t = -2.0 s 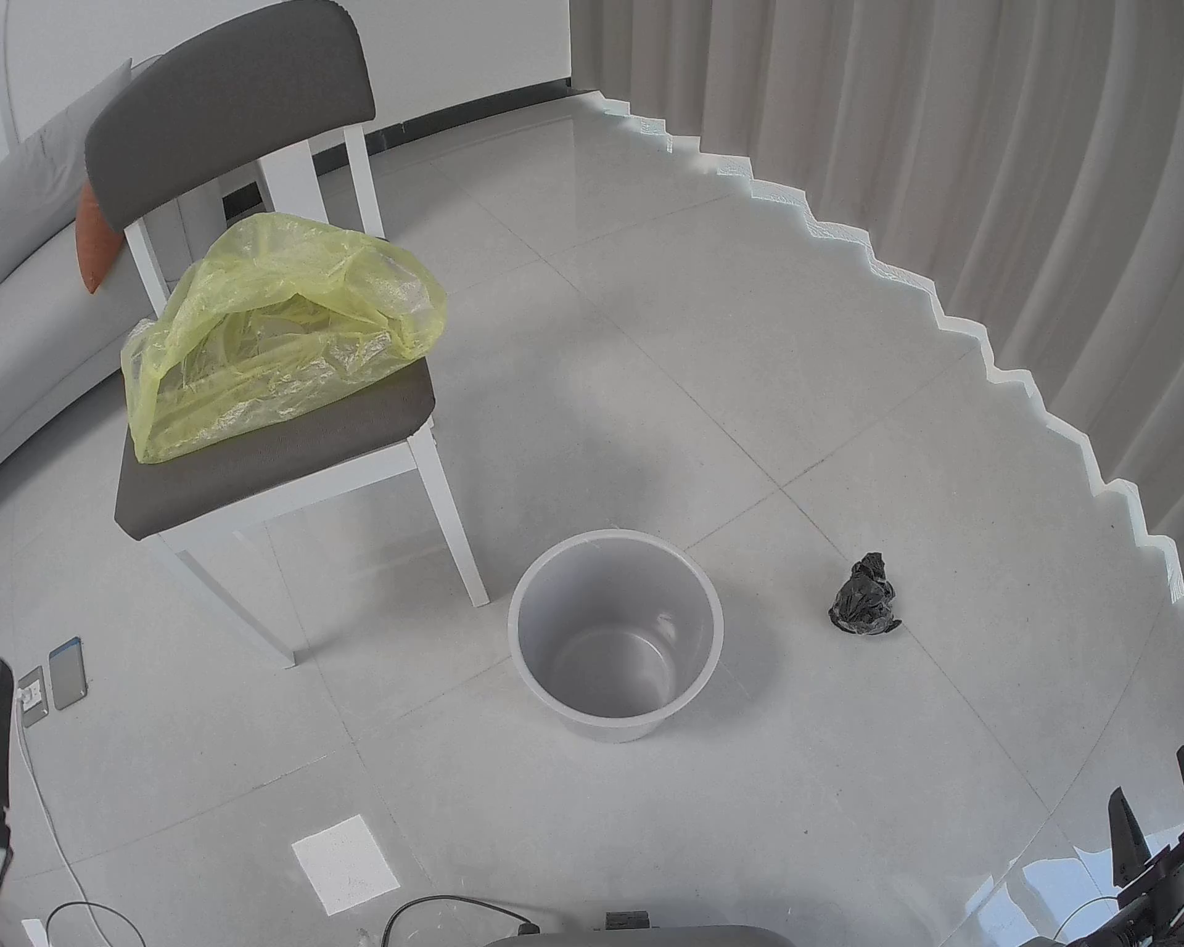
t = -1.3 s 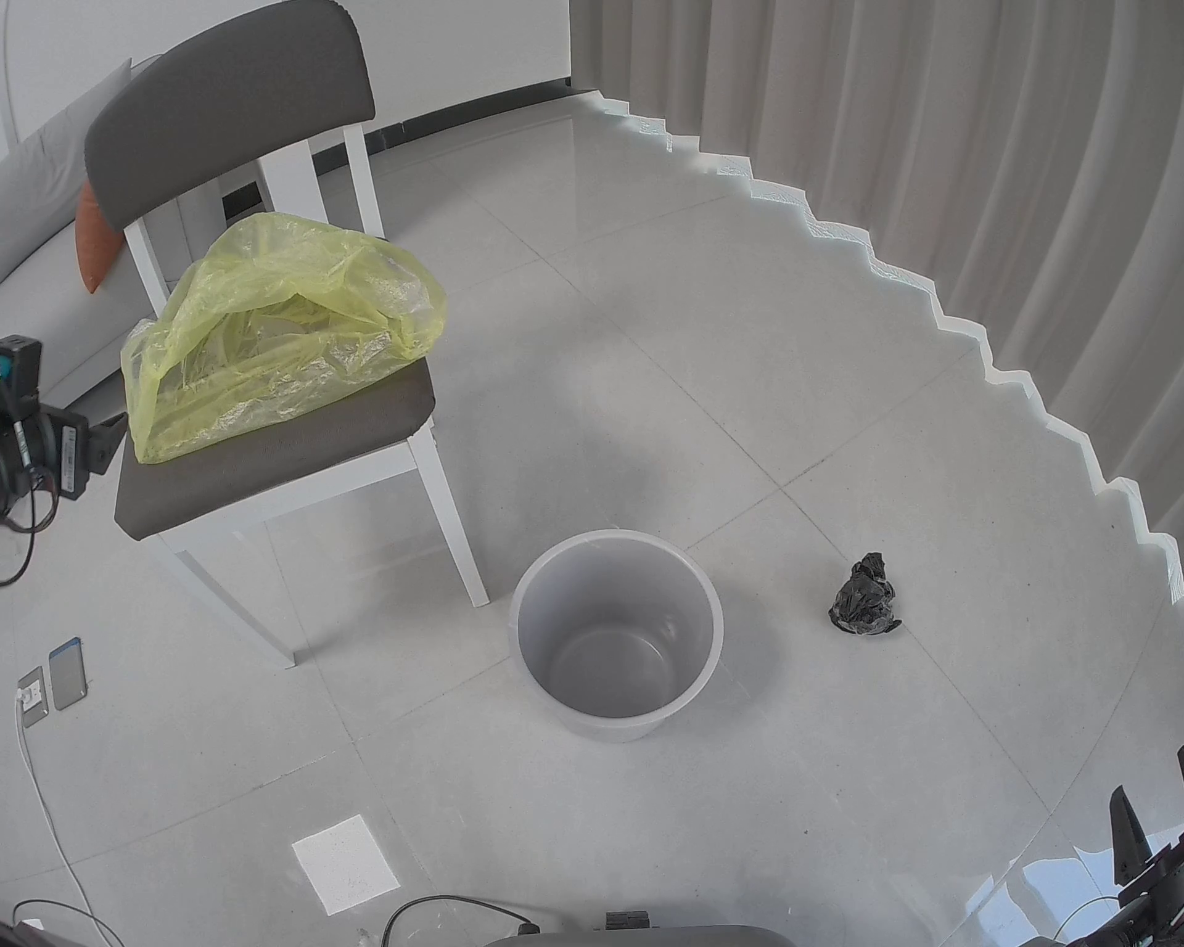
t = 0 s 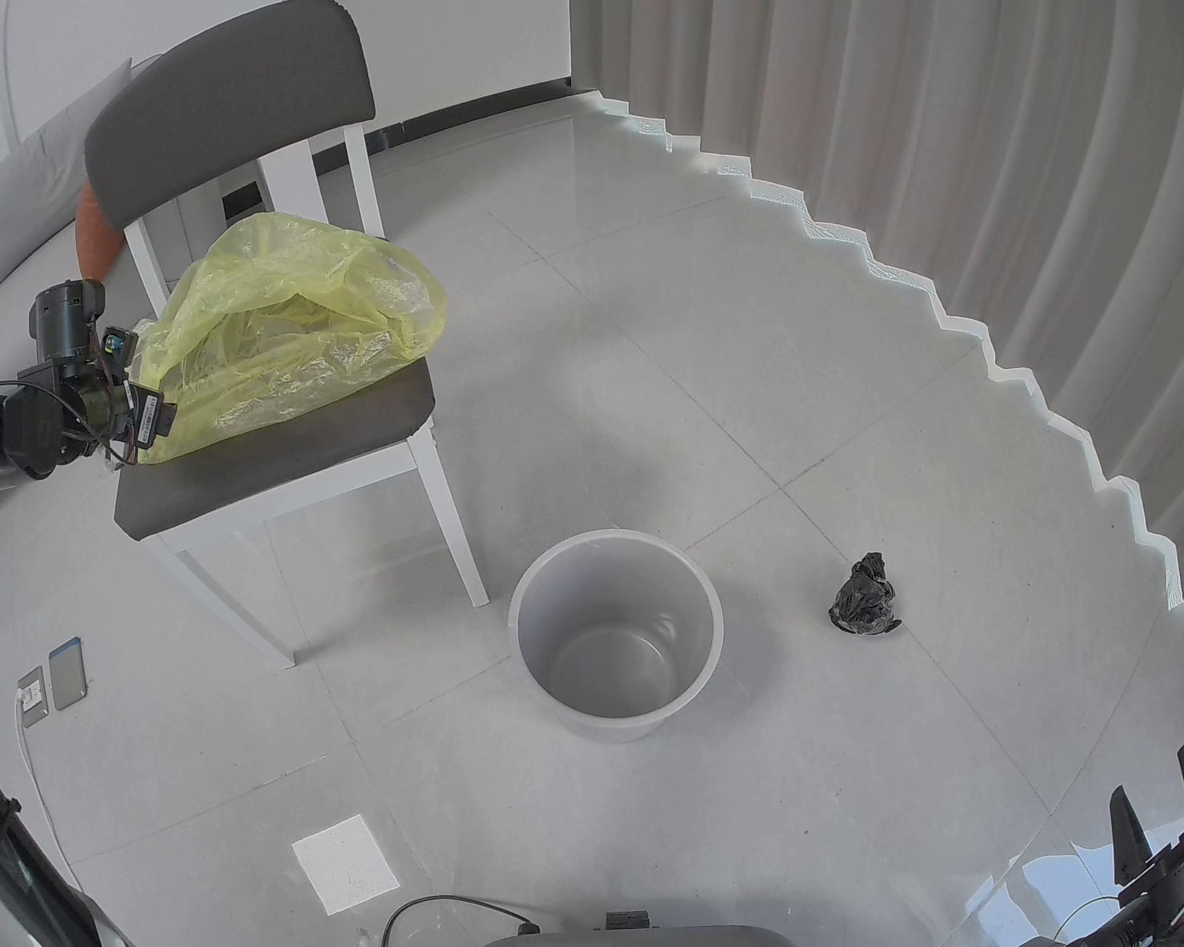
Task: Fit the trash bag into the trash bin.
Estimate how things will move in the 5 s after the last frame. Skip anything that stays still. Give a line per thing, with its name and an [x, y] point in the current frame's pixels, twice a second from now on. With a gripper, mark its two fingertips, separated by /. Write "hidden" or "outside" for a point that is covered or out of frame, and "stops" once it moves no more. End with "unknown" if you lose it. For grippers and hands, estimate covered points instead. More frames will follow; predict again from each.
yellow plastic trash bag: [278, 333] [279, 334] [318, 306] [434, 274] [594, 258] [703, 301] [661, 337] [646, 334] [672, 316] [682, 291] [688, 293]
robot's left gripper: [101, 391]/[171, 416] [124, 400]/[128, 401] [162, 324]/[166, 325] [334, 68]/[340, 68] outside outside outside outside outside outside outside
robot's right gripper: [1123, 786]/[1183, 750] [1124, 785]/[1183, 750] outside outside [1134, 391]/[1172, 399] [1077, 375]/[1119, 393] [1123, 592]/[1135, 553] [1109, 593]/[1114, 542] [980, 589]/[1012, 540] [911, 562]/[960, 524] [887, 527]/[943, 498]

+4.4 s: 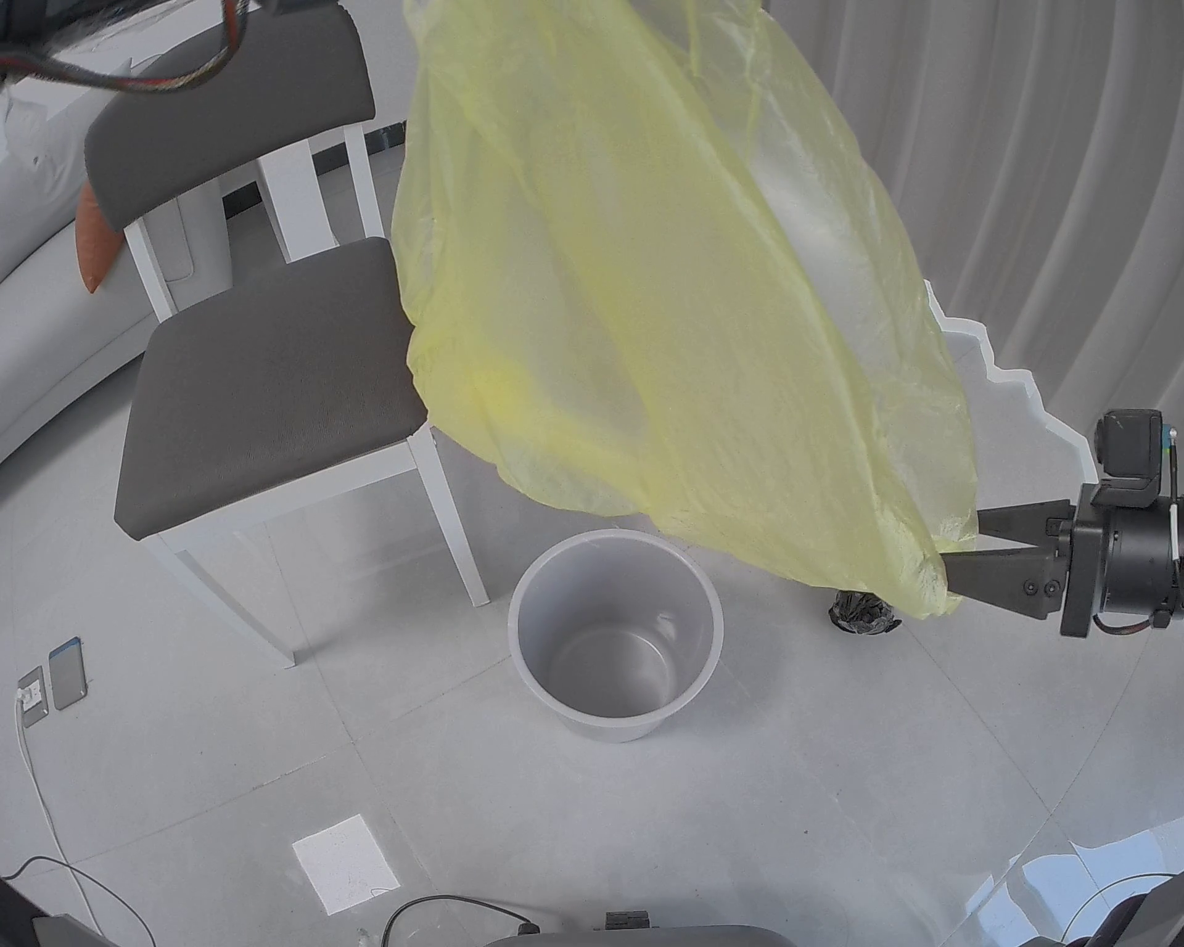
yellow plastic trash bag: [681, 290] [686, 292] [692, 295] [690, 309] [668, 390] [624, 497] [626, 555] [626, 598] [622, 629] [615, 641] [603, 647]
robot's left gripper: outside outside outside outside [420, 216]/[427, 216] [404, 391]/[410, 391] [458, 464]/[463, 463] [476, 526]/[481, 526] [483, 579]/[487, 579] [455, 616]/[460, 616] [429, 625]/[433, 625]
robot's right gripper: [920, 559]/[967, 521] [894, 528]/[948, 499] [882, 538]/[930, 514] [910, 514]/[914, 513] [880, 535]/[884, 534] [823, 577]/[827, 576] [794, 610]/[798, 610] [773, 642]/[777, 642] [759, 676]/[763, 676] [744, 666]/[747, 665] [739, 670]/[743, 669]

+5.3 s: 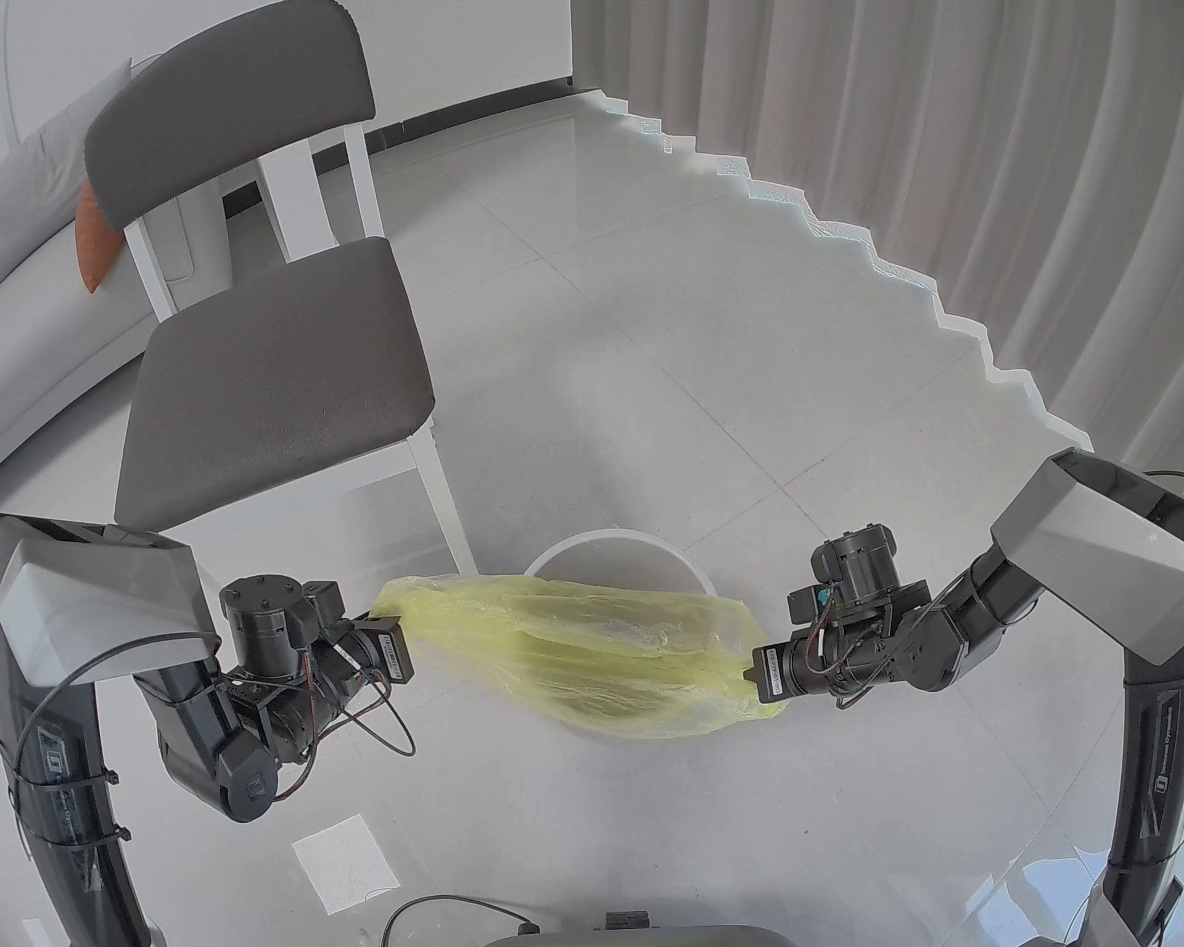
yellow plastic trash bag: [596, 651] [608, 649] [619, 647] [629, 645] [629, 645] [629, 645] [629, 645] [629, 645] [629, 644] [628, 634] [632, 615]
robot's left gripper: [397, 611]/[401, 611] [471, 584]/[475, 584] [485, 612]/[489, 612] [489, 617]/[493, 618] [468, 627]/[508, 632] [429, 629]/[511, 640] [408, 590]/[496, 599] [414, 571]/[505, 581] [411, 571]/[502, 581] [408, 578]/[499, 588] [393, 593]/[484, 603]
robot's right gripper: [747, 675]/[750, 674] [765, 644]/[768, 644] [770, 655]/[773, 655] [752, 655]/[817, 645] [712, 611]/[785, 595] [659, 587]/[732, 559] [626, 605]/[695, 566] [630, 600]/[695, 559] [663, 586]/[678, 577] [675, 553]/[678, 551] [685, 499]/[688, 498]

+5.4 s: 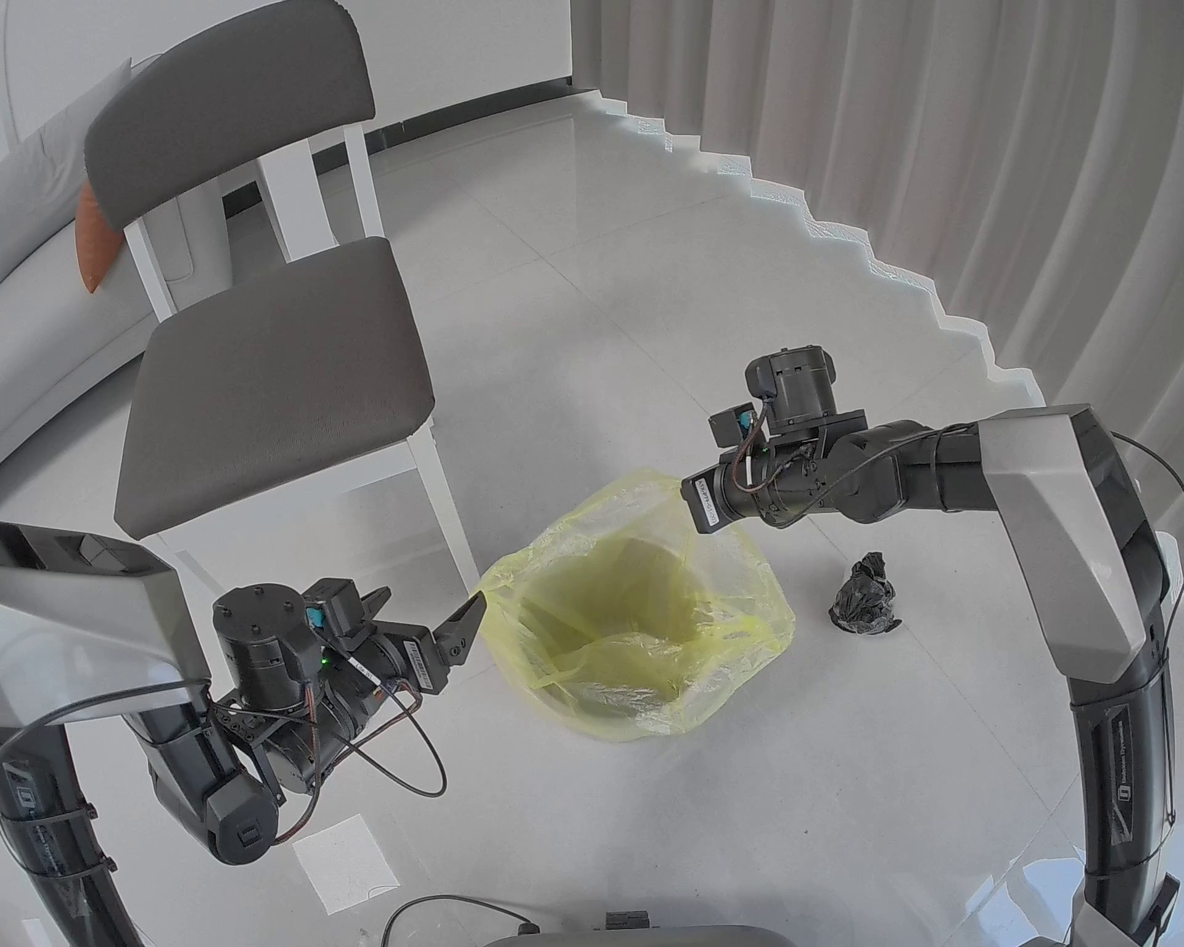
robot's left gripper: [391, 596]/[482, 604] [377, 601]/[467, 605] [370, 605]/[460, 609] [363, 607]/[451, 607] [374, 578]/[457, 576] [372, 586]/[452, 584] [365, 597]/[446, 597] [368, 610]/[448, 610] [379, 589]/[459, 589] [429, 572]/[508, 576] [445, 583]/[521, 588]
robot's right gripper: [685, 491]/[689, 490] [676, 537]/[679, 536] [669, 508]/[688, 500] [661, 504]/[731, 478] [736, 576]/[804, 549] [746, 604]/[814, 576] [724, 628]/[779, 602] [748, 626]/[751, 624] [730, 641]/[733, 640] [734, 637]/[737, 636] [736, 627]/[739, 626]

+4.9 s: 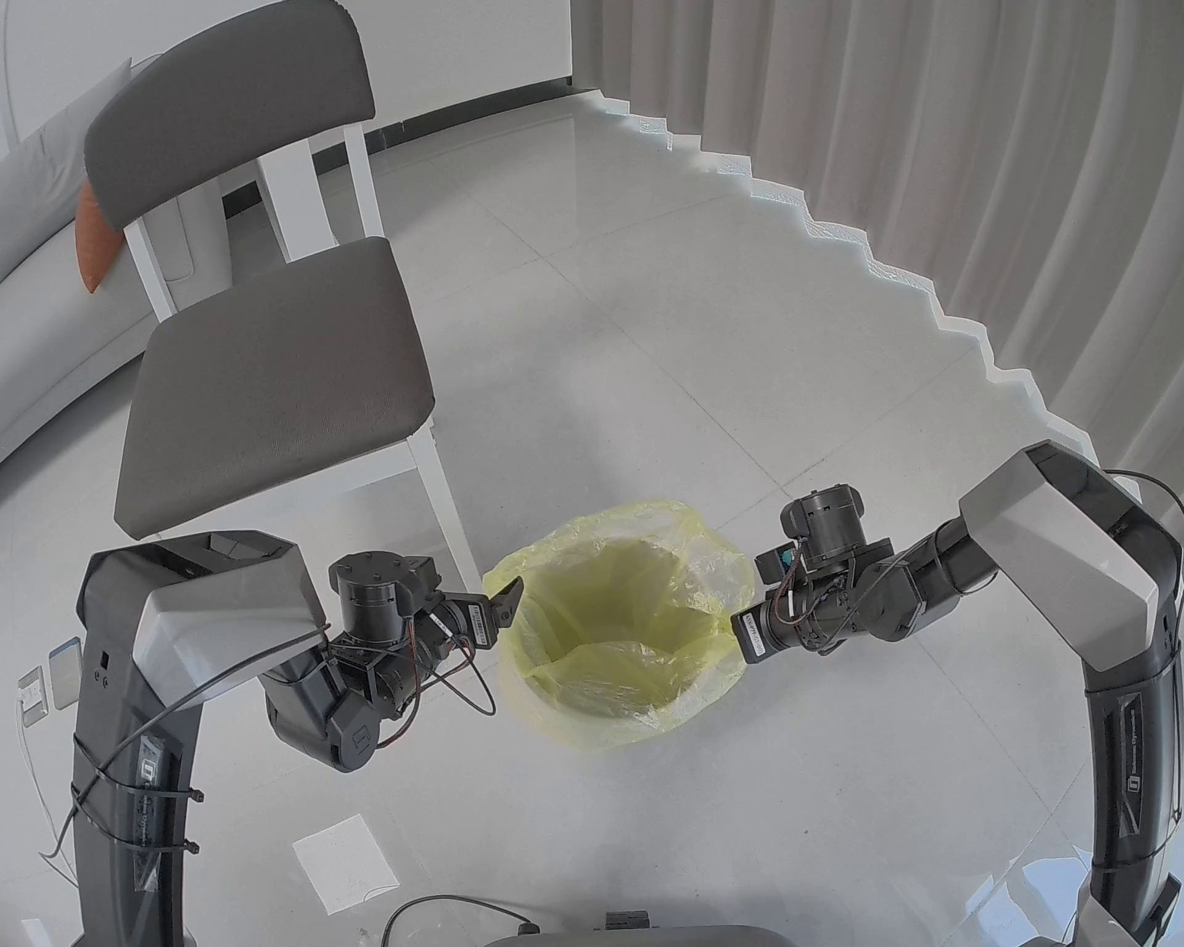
robot's left gripper: [443, 582]/[520, 587] [478, 596]/[481, 596] [474, 615]/[478, 615] [464, 628]/[467, 629] [466, 628]/[469, 629] [465, 627]/[469, 627] [431, 626]/[498, 635] [402, 624]/[478, 633] [453, 597]/[534, 630] [524, 599]/[596, 651] [565, 627]/[632, 681]
robot's right gripper: [736, 628]/[739, 626] [739, 629]/[742, 627] [740, 639]/[743, 638] [744, 647]/[747, 646] [743, 655]/[746, 654] [729, 662]/[786, 638] [737, 614]/[805, 586] [665, 631]/[739, 593] [659, 654]/[730, 609] [746, 594]/[825, 564] [802, 546]/[880, 529]

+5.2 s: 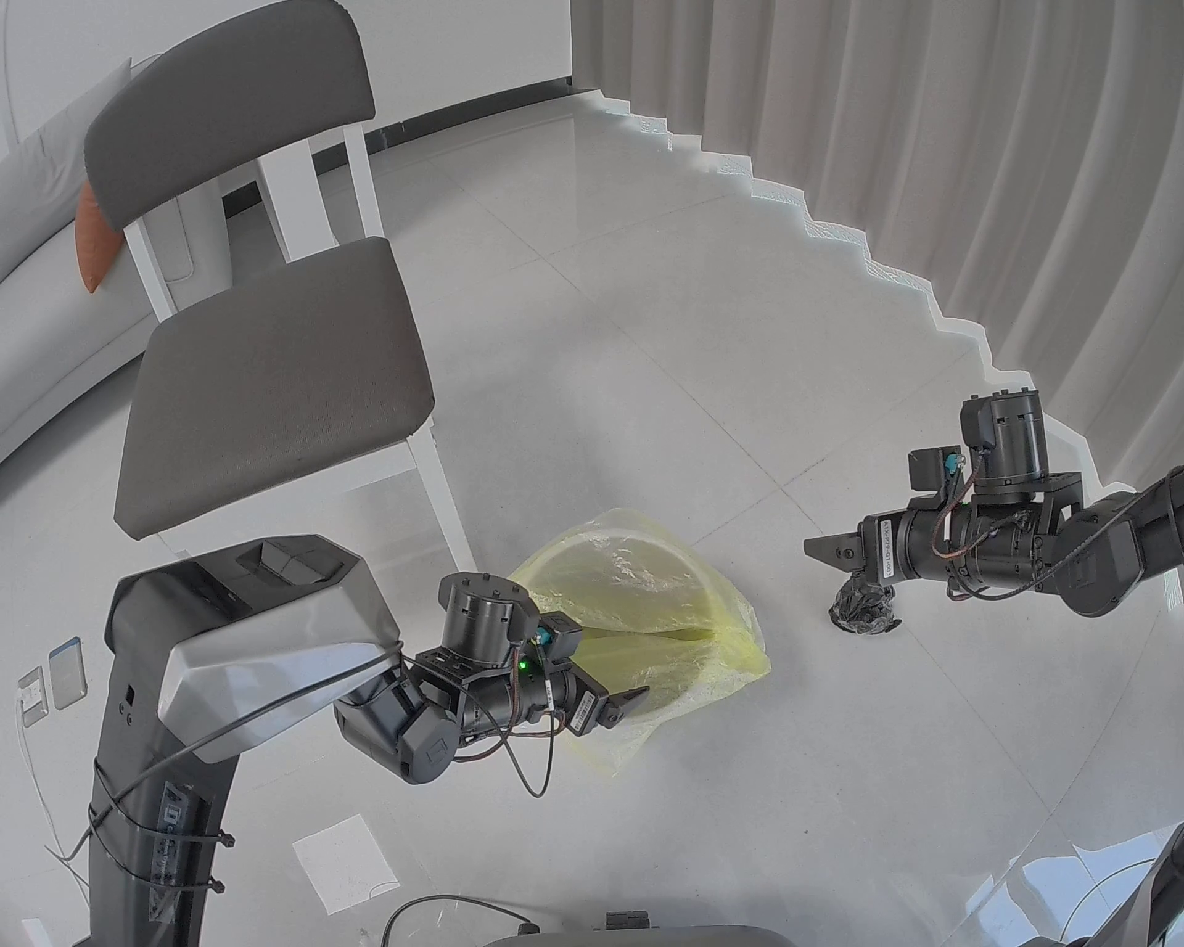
round grey trash bin: [616, 633] [616, 633] [616, 633] [616, 633] [616, 633] [616, 633] [614, 625] [606, 611] stops
robot's left gripper: [579, 639]/[644, 694] [594, 641]/[658, 695] [625, 672]/[628, 675] [623, 695]/[626, 698] [656, 727]/[659, 730] [646, 732]/[649, 735] [649, 726]/[654, 729] [611, 711]/[678, 766] [577, 672]/[654, 729] [552, 562]/[623, 628] [539, 575]/[600, 643]
robot's right gripper: [808, 542]/[887, 528] [828, 537]/[905, 525] [836, 536]/[912, 524] [834, 544]/[910, 530] [831, 568]/[907, 552] [831, 574]/[908, 557] [834, 572]/[910, 556] [833, 568]/[909, 552] [838, 554]/[914, 539] [842, 547]/[918, 532] [844, 539]/[920, 525]

